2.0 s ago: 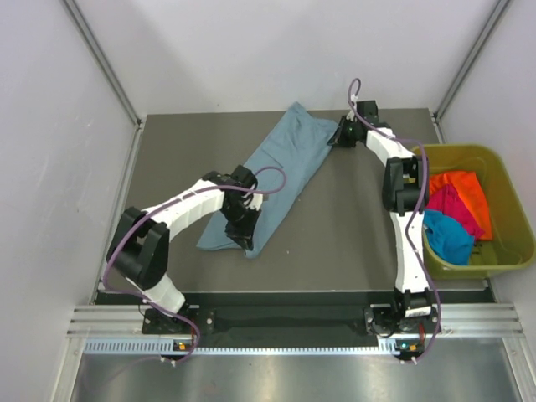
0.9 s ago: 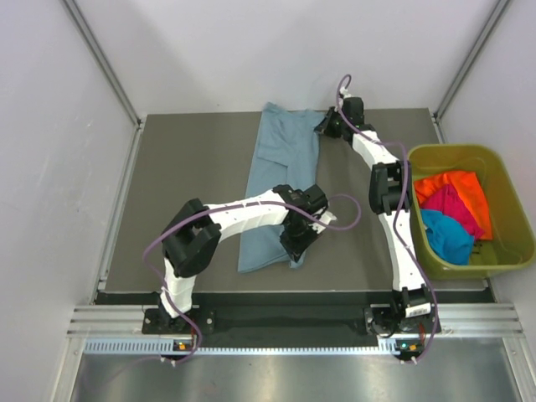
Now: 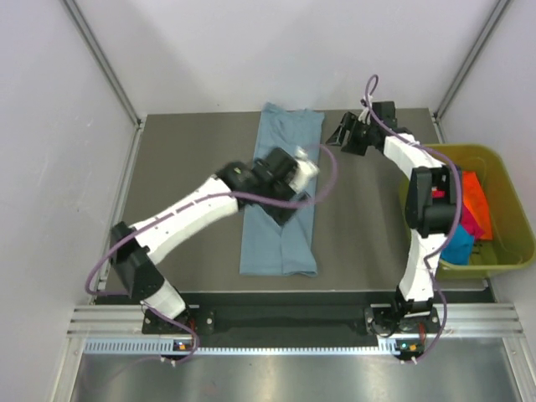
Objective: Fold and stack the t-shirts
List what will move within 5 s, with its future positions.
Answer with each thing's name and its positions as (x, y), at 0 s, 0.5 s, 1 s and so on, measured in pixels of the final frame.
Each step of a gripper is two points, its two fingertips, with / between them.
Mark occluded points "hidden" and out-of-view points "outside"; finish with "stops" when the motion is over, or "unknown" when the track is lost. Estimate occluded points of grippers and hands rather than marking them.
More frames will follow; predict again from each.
grey-blue t-shirt: (283, 192) (283, 192) (283, 192) (283, 192) (283, 192) (283, 192) (284, 192) (288, 189) (290, 171) (288, 162) (286, 156)
robot's left gripper: (272, 202)/(289, 220) (232, 232)/(249, 229) (235, 255)/(250, 247) (234, 266)/(248, 257) (238, 265)/(245, 261) (247, 264)/(250, 261) (248, 260)/(248, 260) (262, 245)/(262, 245) (264, 207)/(264, 207) (265, 183)/(265, 183) (259, 152)/(259, 152)
robot's right gripper: (326, 144)/(340, 151) (320, 225)/(335, 231) (314, 257)/(325, 267) (307, 252)/(317, 260) (302, 256)/(312, 262) (302, 261)/(309, 265) (308, 262)/(308, 262) (315, 259)/(315, 259) (313, 226)/(313, 226) (315, 182)/(315, 182) (308, 165)/(308, 165)

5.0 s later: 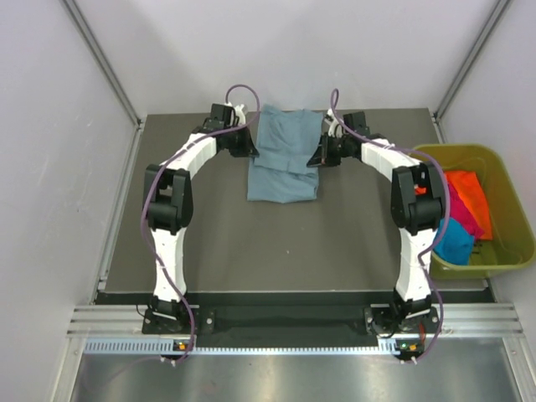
grey-blue t-shirt: (286, 157) (286, 154) (286, 154) (286, 154) (286, 154) (287, 155) (289, 161) (287, 178) (288, 183) (287, 177) (287, 171)
robot's left gripper: (258, 155)/(258, 155) (260, 151)/(264, 150) (241, 151)/(257, 149) (236, 193)/(250, 185) (242, 196)/(255, 186) (254, 195)/(259, 191) (254, 196)/(254, 196) (254, 206)/(254, 206) (255, 210)/(255, 210) (255, 175)/(255, 175) (257, 153)/(257, 153)
robot's right gripper: (308, 166)/(309, 166) (306, 161)/(312, 162) (319, 159)/(328, 162) (311, 192)/(320, 197) (304, 186)/(312, 192) (304, 192)/(304, 192) (312, 196)/(312, 196) (322, 204)/(322, 204) (324, 210)/(325, 210) (319, 174)/(319, 174) (314, 153)/(314, 154)

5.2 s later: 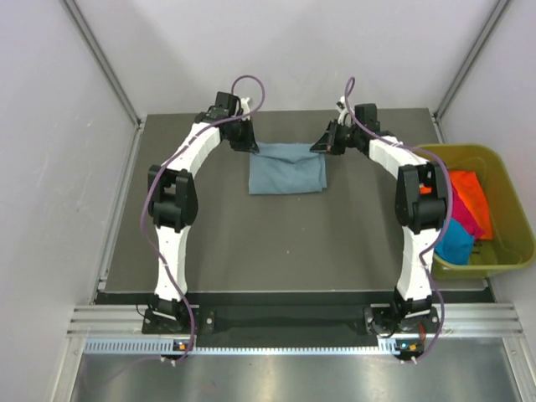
grey-blue t-shirt: (287, 168) (285, 167) (285, 166) (285, 166) (285, 166) (285, 166) (285, 166) (285, 166) (285, 166) (257, 180) (215, 201)
robot's left gripper: (257, 151)/(257, 151) (255, 149)/(257, 149) (235, 140)/(253, 137) (242, 158)/(251, 154) (249, 167)/(262, 162) (238, 173)/(253, 166) (249, 177)/(260, 168) (255, 177)/(261, 171) (259, 178)/(259, 178) (223, 188)/(223, 188) (187, 204)/(187, 204)
robot's right gripper: (312, 150)/(312, 150) (308, 150)/(310, 151) (305, 135)/(317, 138) (289, 151)/(299, 154) (287, 146)/(296, 150) (290, 144)/(299, 149) (290, 147)/(299, 152) (289, 148)/(298, 153) (289, 150)/(299, 154) (311, 124)/(322, 126) (330, 141)/(343, 142)

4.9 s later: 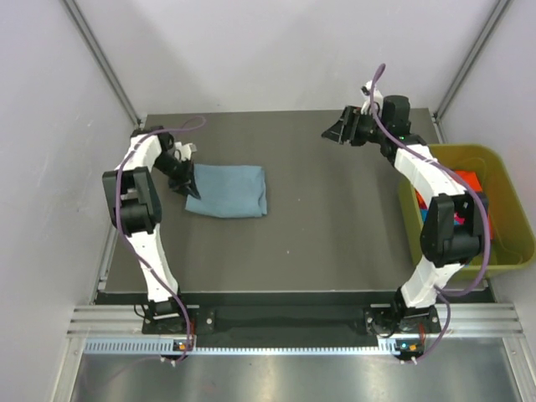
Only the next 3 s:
grey-blue t-shirt: (227, 192) (182, 224) (149, 242) (136, 247) stops
robot's left gripper: (199, 199)/(199, 199) (154, 225)/(154, 225) (112, 246)/(112, 246) (95, 253)/(95, 253) (92, 252)/(96, 252) (87, 189)/(111, 188) (148, 127)/(176, 123)
robot's right gripper: (323, 135)/(336, 136) (347, 145)/(361, 148) (349, 147)/(362, 151) (350, 144)/(362, 147) (350, 144)/(362, 147) (355, 143)/(370, 147) (375, 133)/(403, 134)

